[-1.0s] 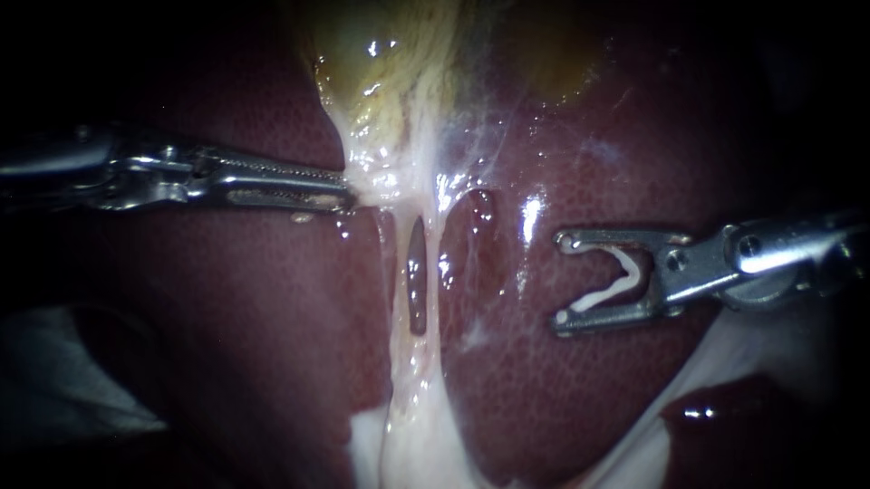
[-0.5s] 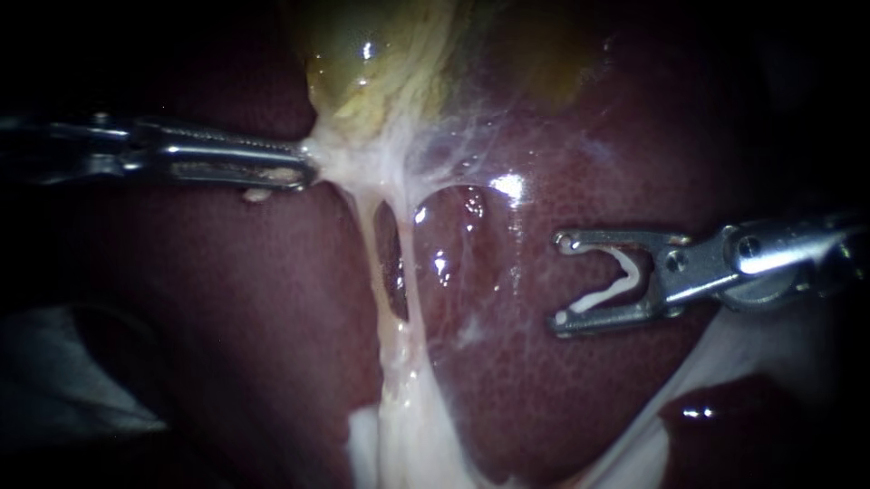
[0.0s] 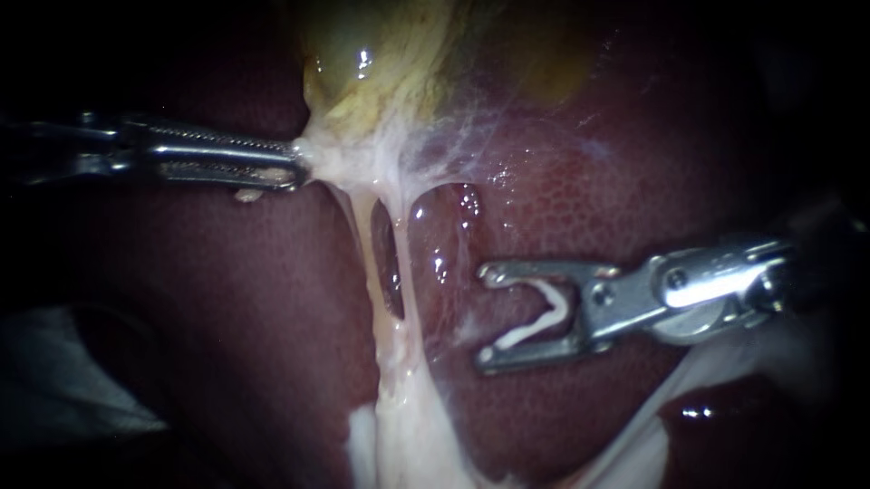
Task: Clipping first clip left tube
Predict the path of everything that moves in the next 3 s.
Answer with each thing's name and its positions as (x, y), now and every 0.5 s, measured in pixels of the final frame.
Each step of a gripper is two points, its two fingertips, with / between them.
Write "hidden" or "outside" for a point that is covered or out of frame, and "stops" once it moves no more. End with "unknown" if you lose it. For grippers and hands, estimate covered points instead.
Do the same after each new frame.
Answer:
white surgical clip: (531, 314) (444, 337) (417, 346) (390, 356) (376, 368) (368, 365) (364, 353)
right gripper: (481, 273)/(480, 360) (401, 295)/(393, 378) (370, 309)/(369, 390) (340, 323)/(345, 401) (325, 351)/(333, 404) (319, 365)/(322, 382) (315, 352)/(317, 368)

